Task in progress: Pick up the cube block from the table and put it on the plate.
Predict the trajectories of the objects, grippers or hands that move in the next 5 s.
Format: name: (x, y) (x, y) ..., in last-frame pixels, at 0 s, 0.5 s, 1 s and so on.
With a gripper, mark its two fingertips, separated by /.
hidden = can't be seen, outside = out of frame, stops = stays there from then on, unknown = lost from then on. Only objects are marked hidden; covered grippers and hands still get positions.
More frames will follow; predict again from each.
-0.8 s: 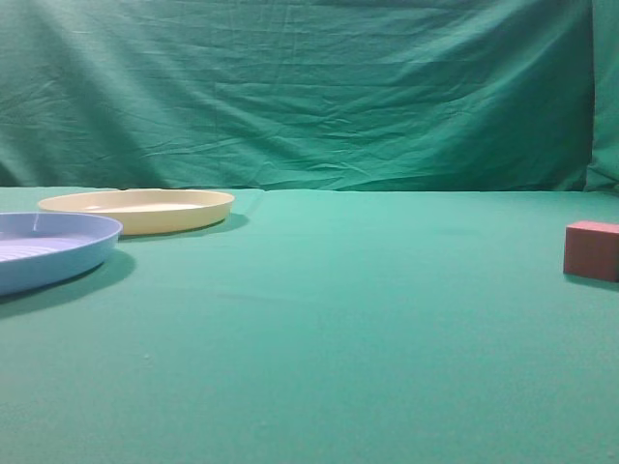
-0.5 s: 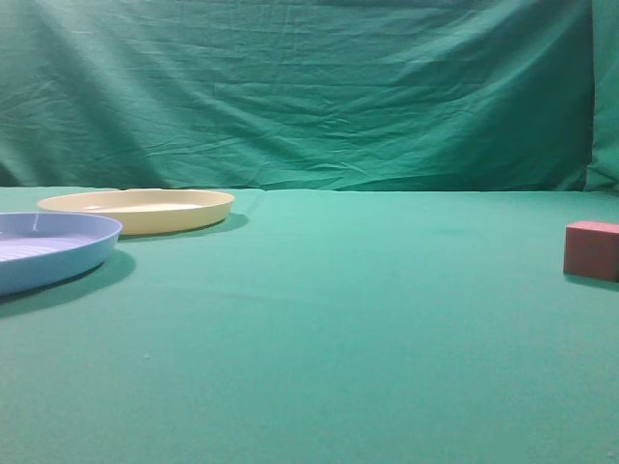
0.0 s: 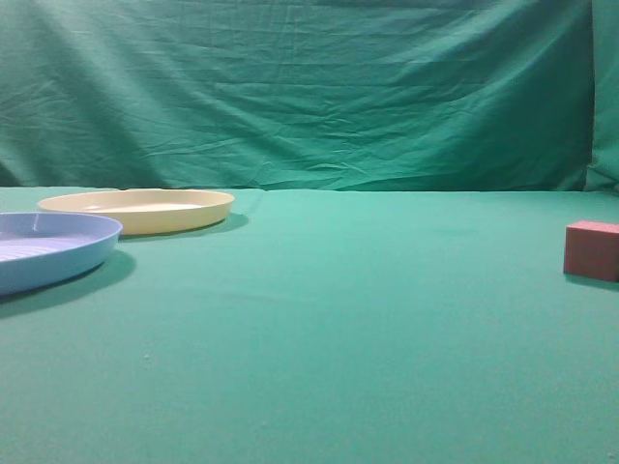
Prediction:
red cube block: (597, 251) (597, 251) (597, 251) (597, 251) (597, 251) (597, 252) (599, 250) (547, 193) (291, 135) (192, 142) (167, 180)
robot's right gripper: outside outside outside outside outside (594, 204)/outside (590, 266)/outside (517, 166)/(537, 163) (248, 87)/(266, 87) (147, 163)/(166, 159) (124, 193)/(178, 182)

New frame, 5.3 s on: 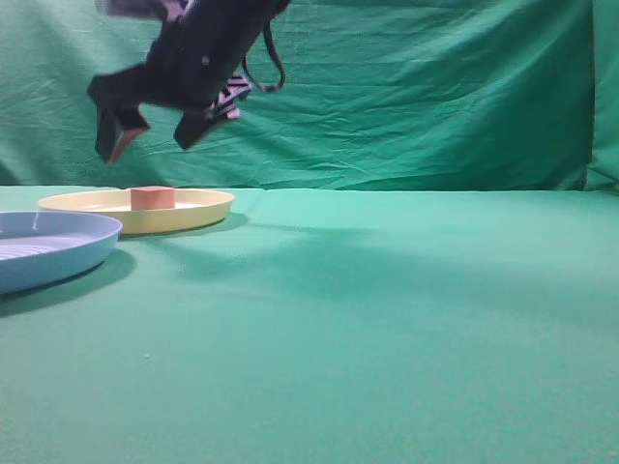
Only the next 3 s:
robot's right gripper: (129, 132)/(179, 124) outside outside stops

